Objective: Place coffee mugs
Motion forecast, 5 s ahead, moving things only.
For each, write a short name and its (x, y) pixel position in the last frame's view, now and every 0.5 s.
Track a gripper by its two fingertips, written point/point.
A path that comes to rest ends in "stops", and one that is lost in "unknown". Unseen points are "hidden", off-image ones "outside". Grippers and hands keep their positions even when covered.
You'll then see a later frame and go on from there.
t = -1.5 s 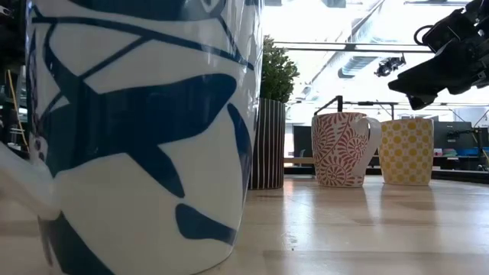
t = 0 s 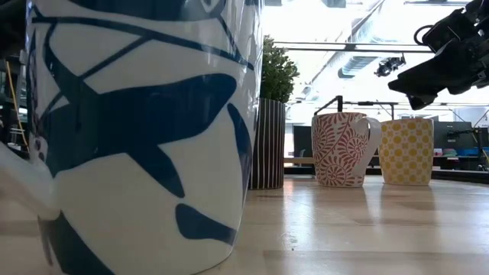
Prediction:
robot's left gripper: outside outside outside outside outside outside outside outside (123, 4)/outside stops
robot's right gripper: (398, 80)/(391, 87) (395, 72)/(388, 80) (393, 64)/(386, 72) (382, 28)/(377, 38) (380, 35)/(375, 44) (384, 14)/(381, 23) (390, 58)/(392, 63) (399, 99)/(402, 101) (393, 111)/(398, 113) (387, 113)/(395, 114) (394, 144)/(400, 140)

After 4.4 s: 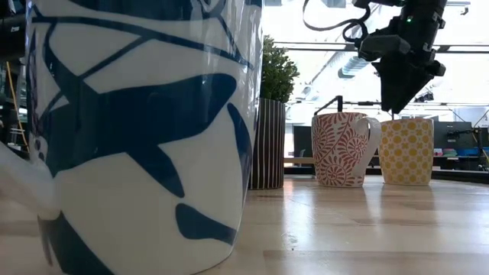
yellow dotted mug: (407, 151) (407, 151) (402, 141) (381, 103) (360, 65) (309, 38) hidden hidden hidden (302, 132) (302, 135)
robot's right gripper: (386, 111)/(394, 113) (392, 140)/(398, 137) (399, 150)/(404, 146) (418, 142)/(418, 142) (366, 69)/(366, 69) (281, 38)/(282, 38) (259, 89)/(259, 89) (278, 121)/(278, 121) (290, 128)/(290, 128) (294, 128)/(294, 128) (294, 130)/(295, 130)

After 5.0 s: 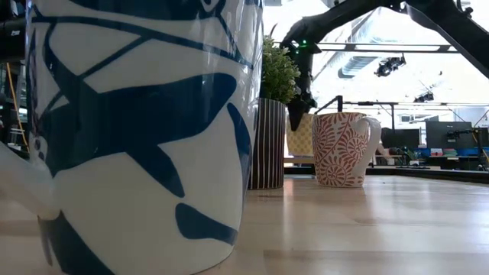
robot's right gripper: (294, 130)/(295, 130) (294, 130)/(295, 130) (296, 127)/(299, 128) (295, 94)/(299, 97) (288, 37)/(288, 44) (343, 38)/(340, 45) (349, 86)/(348, 91) (338, 108)/(338, 111) (338, 123)/(337, 125) (339, 143)/(338, 144) (339, 148)/(339, 149)

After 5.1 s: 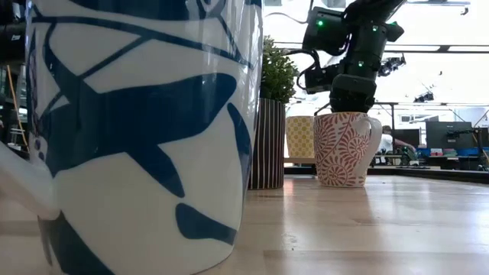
red floral mug: (345, 149) (345, 128) (317, 92) (309, 117) (309, 131) stops
robot's left gripper: (126, 20)/(123, 11) (126, 20)/(123, 11) (126, 20)/(122, 11) (126, 20)/(123, 11) (126, 20)/(123, 11) (126, 20)/(123, 11) (126, 20)/(123, 11) (126, 20)/(123, 11) (126, 20)/(123, 11) (126, 19)/(122, 10) outside
robot's right gripper: (339, 148)/(339, 149) (339, 130)/(339, 130) (314, 89)/(314, 89) (305, 116)/(305, 116) (312, 125)/(312, 125) (309, 125)/(310, 124) (309, 125)/(310, 124) (306, 122)/(310, 121) (305, 98)/(309, 98) (345, 76)/(347, 80) (394, 84)/(394, 88)

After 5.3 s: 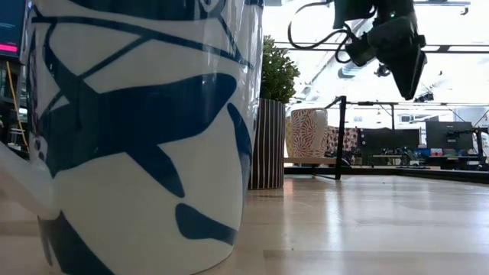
robot's left gripper: (115, 5)/outside (107, 53)/(107, 49) (95, 74)/(92, 71) (95, 92)/(90, 91) (90, 99)/(85, 98) (96, 110)/(90, 111) (106, 125)/(101, 126) (108, 133)/(103, 134) (106, 134)/(105, 134) (97, 113)/(97, 113) (115, 57)/(115, 57)
robot's right gripper: (406, 96)/(409, 99) (396, 97)/(399, 100) (392, 99)/(395, 101) (394, 98)/(396, 100) (393, 96)/(394, 99) (391, 96)/(393, 99) (391, 96)/(393, 99) (391, 96)/(393, 99) (391, 96)/(393, 99) (386, 96)/(388, 99) (385, 96)/(387, 99)

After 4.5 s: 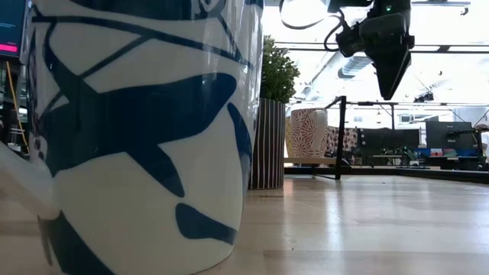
robot's left gripper: (97, 113)/(97, 113) (115, 57)/(115, 57) (181, 43)/(181, 43) (202, 86)/(202, 86) (195, 114)/(195, 114) (191, 116)/(191, 116) (189, 120)/(189, 120) (189, 123)/(190, 123) (190, 118)/(191, 118) (195, 95)/(197, 95) (180, 57)/(182, 55)
robot's right gripper: (386, 96)/(388, 99) (385, 96)/(387, 99) (381, 96)/(383, 99) (379, 96)/(381, 99) (377, 95)/(379, 98) (370, 95)/(372, 98) stops

